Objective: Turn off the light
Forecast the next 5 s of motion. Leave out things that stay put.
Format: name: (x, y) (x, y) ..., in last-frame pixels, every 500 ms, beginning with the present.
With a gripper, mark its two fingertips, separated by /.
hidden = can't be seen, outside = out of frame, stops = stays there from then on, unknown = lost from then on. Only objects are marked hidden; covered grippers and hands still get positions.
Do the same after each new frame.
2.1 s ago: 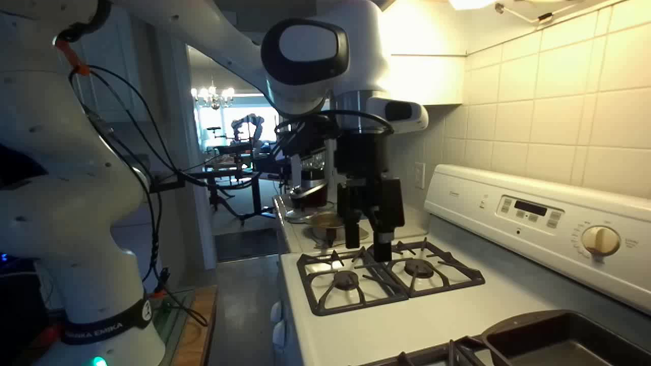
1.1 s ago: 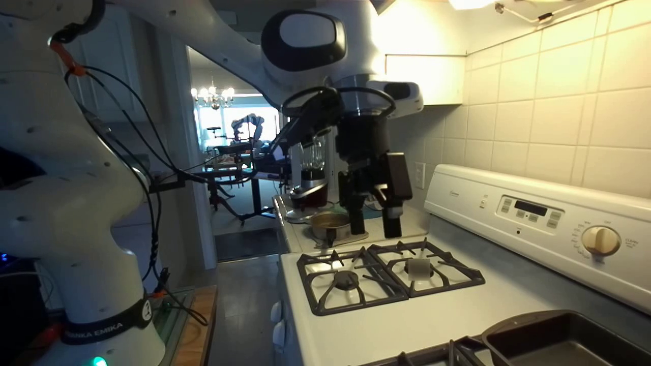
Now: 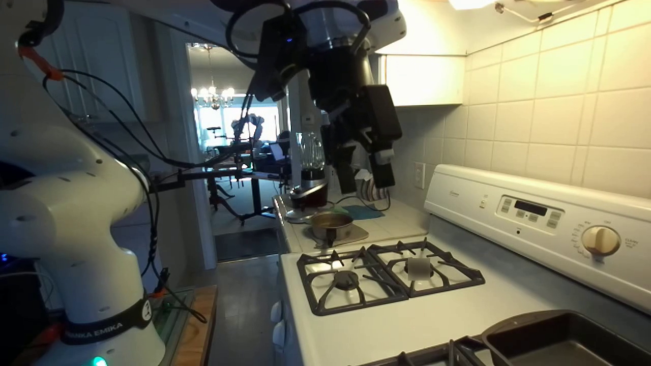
gripper: (383, 187)/(350, 193) (365, 164)/(332, 174) (347, 126)/(320, 146) (347, 86)/(321, 115) (377, 37)/(347, 81) outside/(365, 46) outside/(373, 6) outside outside outside outside

